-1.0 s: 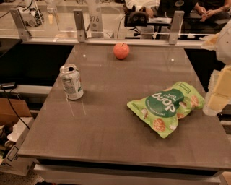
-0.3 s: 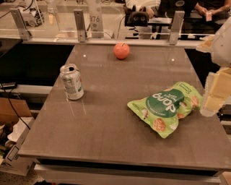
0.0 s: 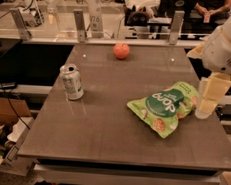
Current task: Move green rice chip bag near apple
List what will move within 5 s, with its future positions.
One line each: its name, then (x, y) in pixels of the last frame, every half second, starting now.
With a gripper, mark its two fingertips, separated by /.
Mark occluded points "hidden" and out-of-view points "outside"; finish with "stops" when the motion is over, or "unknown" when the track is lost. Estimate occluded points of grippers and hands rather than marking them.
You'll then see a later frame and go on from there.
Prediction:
green rice chip bag: (166, 107) (166, 107) (166, 107) (166, 107) (167, 107) (168, 104) (166, 93) (161, 81) (156, 72) (150, 66) (144, 62)
robot gripper: (187, 55)/(200, 116) (178, 64)/(195, 121) (171, 71)/(191, 123) (168, 79)/(188, 124) (167, 86)/(183, 119) (167, 89)/(180, 112) (166, 79)/(176, 100) (163, 68)/(172, 87) (158, 60)/(166, 78) (151, 55)/(159, 72) (145, 51)/(153, 67)

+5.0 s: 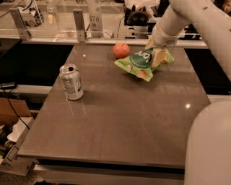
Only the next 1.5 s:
green rice chip bag: (144, 62) (139, 60) (138, 59) (137, 57)
robot gripper: (145, 51)/(153, 67) (141, 49)/(149, 65) (139, 48)/(147, 64) (138, 47)/(145, 63)

